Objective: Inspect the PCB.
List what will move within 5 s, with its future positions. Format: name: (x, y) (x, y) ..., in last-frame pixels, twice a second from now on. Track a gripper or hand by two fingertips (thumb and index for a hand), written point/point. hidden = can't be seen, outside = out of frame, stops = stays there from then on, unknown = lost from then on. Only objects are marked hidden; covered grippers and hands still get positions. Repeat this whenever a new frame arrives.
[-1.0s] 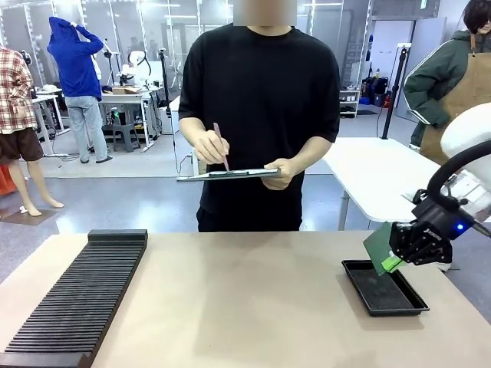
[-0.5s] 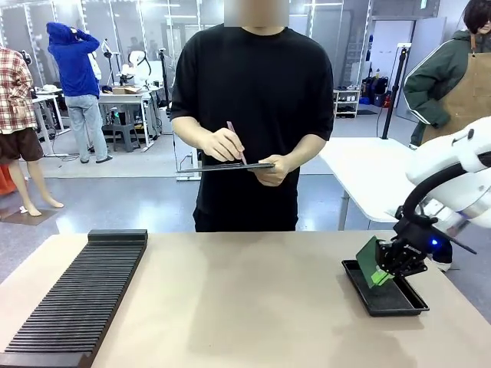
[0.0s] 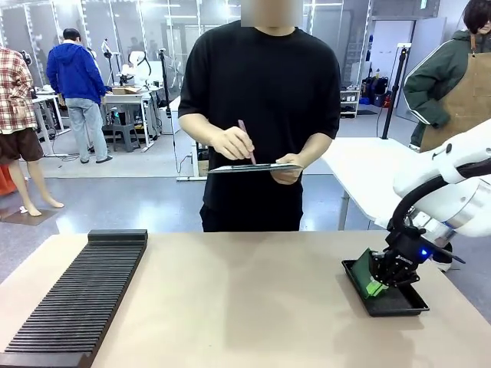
green circuit board: (368, 274) (373, 279) (376, 286) stops
clipboard with paper: (255, 167) (266, 171) (272, 175) (268, 183) (265, 187) (267, 184) (269, 182) (258, 180) (229, 174) (208, 167) (207, 169)
pink pen: (248, 143) (253, 146) (244, 151) (215, 158) (203, 161) (215, 155) (227, 149) (232, 144) (212, 143) (190, 149) (195, 161)
hand on the left: (249, 146)/(252, 150) (253, 149)/(258, 153) (247, 154)/(251, 158) (221, 160)/(222, 166) (210, 161)/(210, 168) (222, 154)/(223, 161) (234, 147)/(236, 155) (239, 143)/(241, 151) (220, 142)/(221, 151) (198, 149)/(194, 157) (205, 162)/(193, 166)
hand on the right: (276, 161)/(270, 170) (284, 162)/(279, 173) (287, 164)/(283, 176) (280, 166)/(278, 180) (278, 168)/(277, 182) (284, 169)/(281, 182) (290, 170)/(286, 183) (285, 171)/(281, 183) (261, 167)/(256, 178) (243, 162)/(233, 170) (240, 161)/(231, 170)
robot's right gripper: (371, 292)/(370, 292) (384, 298)/(361, 287) (397, 295)/(368, 284) (406, 291)/(371, 279) (406, 291)/(371, 279) (406, 291)/(371, 279) (406, 291)/(371, 279) (425, 263)/(389, 247) (480, 230)/(470, 190) (485, 239)/(489, 194) (487, 241)/outside

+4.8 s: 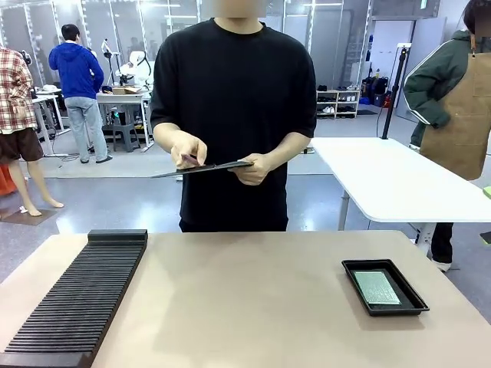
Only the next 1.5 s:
clipboard with paper: (205, 168) (210, 170) (215, 172) (218, 173)
pink pen: (192, 160) (200, 163) (209, 166) (214, 167)
hand on the left: (202, 161)/(189, 165) (210, 162)/(198, 167) (219, 164)/(208, 169) (224, 165)/(214, 170)
hand on the right: (239, 160)/(229, 169) (243, 161)/(235, 171) (247, 162)/(240, 172) (249, 163)/(244, 173)

